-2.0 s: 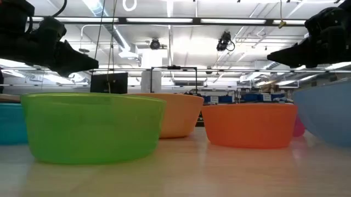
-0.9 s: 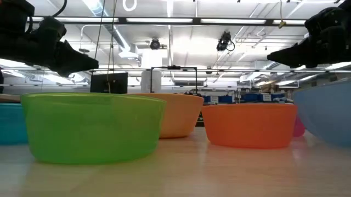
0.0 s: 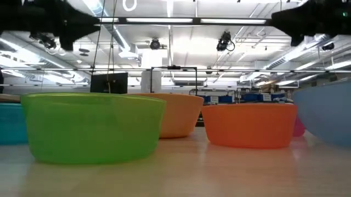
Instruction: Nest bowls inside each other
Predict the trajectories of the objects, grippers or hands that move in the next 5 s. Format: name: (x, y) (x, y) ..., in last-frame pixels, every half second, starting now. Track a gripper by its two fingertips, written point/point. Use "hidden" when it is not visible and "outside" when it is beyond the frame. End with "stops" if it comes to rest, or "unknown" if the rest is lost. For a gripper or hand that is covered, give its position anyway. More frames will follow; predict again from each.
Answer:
peach orange bowl: (161, 115) (161, 115) (161, 115) (161, 115) (161, 115) (161, 115) (164, 116) (186, 102) (242, 45) (336, 63) (346, 102)
translucent red-orange bowl: (250, 125) (250, 125) (250, 125) (250, 125) (250, 125) (250, 125) (251, 125) (259, 126) (259, 126) (259, 126) (253, 126)
robot's left gripper: (103, 28)/(103, 22) (137, 32)/(141, 29) (155, 24)/(159, 19) (154, 29)/(158, 23) (121, 56)/(124, 54) (109, 61)/(111, 59) (110, 61)/(112, 59) (111, 60)/(113, 59) (113, 59)/(116, 57) (119, 56)/(122, 53) (121, 54)/(124, 52)
robot's right gripper: (269, 18)/(267, 23) (244, 19)/(244, 25) (212, 4)/(213, 10) (192, 22)/(194, 27) (186, 64)/(191, 68) (185, 93)/(193, 99) (184, 118)/(192, 121) (182, 108)/(182, 109) (257, 56)/(257, 56) outside outside

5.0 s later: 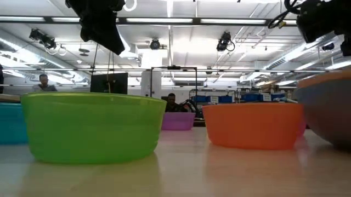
dark green bowl: hidden hidden hidden hidden hidden hidden hidden hidden hidden (267, 9) (285, 18)
robot's left gripper: (121, 54)/(124, 52) (123, 66)/(124, 67) (123, 98)/(123, 103) (121, 100)/(122, 105) (116, 87)/(120, 90) (109, 93)/(114, 96) (112, 118)/(114, 124) (138, 83)/(138, 83) outside outside outside
robot's right gripper: outside (294, 40)/(297, 47) (290, 50)/(293, 55) (290, 56)/(293, 60) (289, 56)/(293, 60) (288, 57)/(292, 61) (287, 57)/(292, 61) (288, 58)/(292, 61) (278, 22)/(283, 29) (278, 6)/(281, 15) (278, 7)/(281, 15)

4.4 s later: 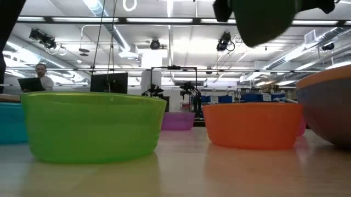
dark green bowl: (264, 7) (281, 16) (299, 26) (313, 32) (332, 53) (344, 76) (348, 93) stops
robot's left gripper: outside outside outside outside outside outside (264, 4)/outside (154, 20)/(155, 18) (126, 26)/(127, 25) (129, 25)/(130, 24) (126, 27)/(127, 26)
robot's right gripper: (278, 6)/(282, 14) (278, 6)/(281, 15) (277, 6)/(281, 14) (278, 6)/(282, 15) (279, 6)/(282, 15) (279, 6)/(282, 15) (268, 27)/(273, 31) (247, 78)/(252, 80) (256, 100)/(259, 99) (254, 116)/(256, 114) (265, 108)/(265, 107)

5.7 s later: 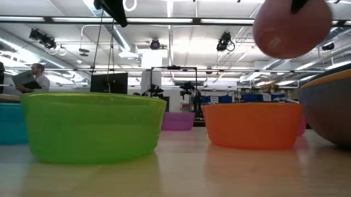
dark green bowl: (348, 93) (347, 86) (347, 80) (349, 81) (349, 95) stops
dusty pink bowl: (293, 23) (316, 38) (339, 54) (349, 53) (347, 45) (346, 56) (348, 68) (350, 81) stops
robot's left gripper: (125, 28)/(126, 27) (125, 28)/(126, 27) (125, 28)/(126, 27) (125, 28)/(126, 27) (125, 28)/(126, 27) (125, 28)/(126, 27) (125, 28)/(126, 27) (125, 28)/(126, 27) (123, 29)/(123, 28) (95, 70)/(93, 69) (90, 76)/(89, 75)
robot's right gripper: (296, 11)/(296, 11) outside outside outside outside outside outside outside (246, 0)/(253, 3) (201, 42)/(207, 49) (204, 96)/(211, 99)

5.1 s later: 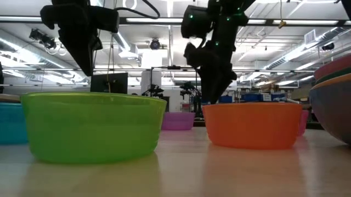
translucent turquoise bowl: (11, 124) (11, 124) (11, 124) (11, 124) (11, 124) (11, 124) (11, 124) (11, 124) (26, 113) (41, 103) (77, 85)
robot's left gripper: (90, 76)/(89, 75) (91, 76)/(90, 75) (93, 76)/(91, 75) (95, 76)/(94, 75) (98, 75)/(97, 74) (88, 72)/(87, 71) (51, 70)/(52, 69) (16, 111)/(17, 111) (16, 113)/(19, 112) (13, 128)/(16, 128) (78, 77)/(78, 77)
robot's right gripper: (205, 101)/(212, 103) (209, 127)/(215, 126) (222, 94)/(222, 94) (308, 10)/(308, 10) outside outside (336, 8)/(328, 20) (320, 16)/(315, 26) (319, 15)/(313, 26) (318, 15)/(312, 25) (314, 26)/(313, 29)

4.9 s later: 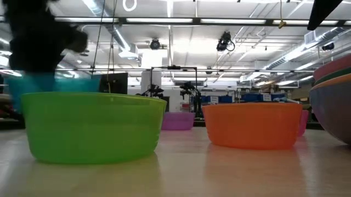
translucent turquoise bowl: (53, 95) (171, 44) (271, 8) (304, 29) (324, 42) hidden hidden hidden hidden hidden hidden
translucent magenta bowl: (281, 123) (281, 123) (281, 123) (281, 123) (281, 123) (281, 123) (281, 123) (281, 123) (281, 123) (276, 111) (269, 93)
robot's left gripper: (51, 100)/(51, 100) (170, 23)/(170, 23) (268, 30)/(268, 30) (302, 50)/(302, 50) (305, 46)/(315, 38) (294, 46)/(303, 37) (162, 3)/(165, 1) outside outside (104, 9)/(107, 7) (101, 16)/(104, 14)
robot's right gripper: (314, 25)/(312, 30) outside/(310, 0) outside outside outside outside (299, 35)/(303, 39) (236, 67)/(243, 75) (247, 110)/(255, 111) (254, 123)/(255, 123) (266, 54)/(266, 54)

